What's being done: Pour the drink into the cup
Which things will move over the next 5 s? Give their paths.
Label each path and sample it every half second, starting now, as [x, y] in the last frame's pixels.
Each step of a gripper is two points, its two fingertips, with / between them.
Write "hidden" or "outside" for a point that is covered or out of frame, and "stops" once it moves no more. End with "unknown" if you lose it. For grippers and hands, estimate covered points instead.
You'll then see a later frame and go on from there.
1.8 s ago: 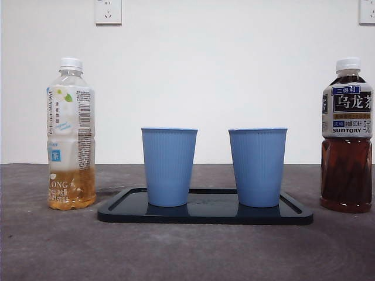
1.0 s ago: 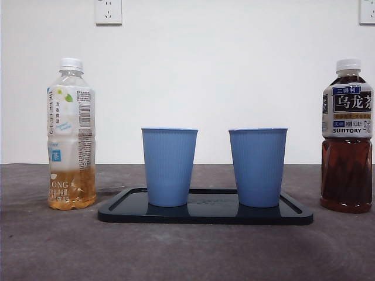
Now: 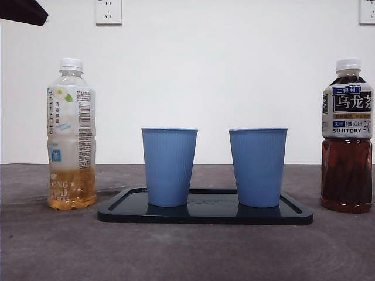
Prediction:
dark oolong tea bottle: [347, 138] [347, 138] [347, 138] [347, 138] [347, 138] [344, 138] [353, 130] [358, 76] [350, 115] [350, 114] [347, 102]
left gripper: [69, 0]/[46, 20] [63, 0]/[36, 37] [59, 0]/[30, 47] [57, 0]/[29, 51] [57, 0]/[29, 52] [57, 0]/[29, 52] [57, 0]/[29, 52] [57, 1]/[28, 52] [62, 0]/[33, 50] [67, 0]/[38, 42] [68, 0]/[39, 39]
right gripper: outside outside [334, 43]/[374, 56] [326, 90]/[374, 99] [314, 125]/[367, 132] [312, 135]/[355, 142] [327, 132]/[361, 133] [339, 86]/[363, 76] [352, 138]/[363, 118] [362, 140]/[362, 119] [361, 129]/[357, 109]

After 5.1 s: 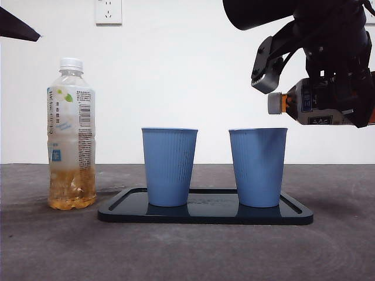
jasmine tea bottle with white label: [71, 136] [71, 136] [71, 136] [71, 136] [71, 136] [71, 136] [71, 136] [71, 136] [71, 136] [70, 135] [66, 108]
dark oolong tea bottle: [346, 100] [360, 41] [371, 71] [354, 120] [348, 134] [347, 138] stops
left gripper: [69, 0]/[39, 39] [69, 0]/[39, 39] [65, 0]/[36, 41] [64, 0]/[35, 42] [66, 4]/[35, 50] [66, 8]/[34, 55] [53, 36]/[11, 67] [65, 93]/[20, 110] [90, 119]/[46, 130] [95, 131]/[62, 136] [96, 101]/[56, 102]
right gripper: [360, 128]/[356, 108] [345, 55]/[366, 42] [347, 72]/[374, 71] [328, 120]/[362, 125] [320, 132]/[362, 137] [319, 119]/[371, 123] [347, 96]/[374, 105] outside outside outside outside

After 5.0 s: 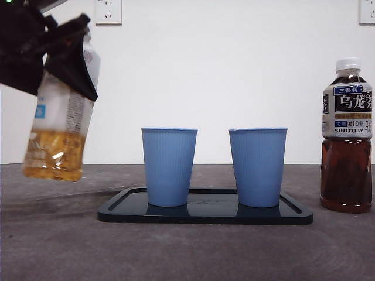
jasmine tea bottle with white label: [66, 107] [70, 94] [73, 98] [75, 101] [75, 106] [75, 107] [73, 84] [65, 64] [74, 107] [78, 129] [77, 135]
left gripper: [96, 100]/[56, 100] [96, 106]/[78, 94] [112, 103]/[87, 116] [116, 112]/[89, 123] [113, 123]/[88, 129] [110, 128]/[85, 131] [103, 99]/[84, 89] [91, 67]/[58, 63] [98, 106]/[64, 106] [102, 126]/[69, 127] [109, 128]/[65, 132]

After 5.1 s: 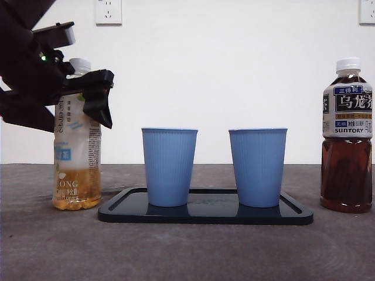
left gripper: [111, 128]/[63, 133] [80, 68]/[17, 83] outside outside outside outside outside outside outside outside outside

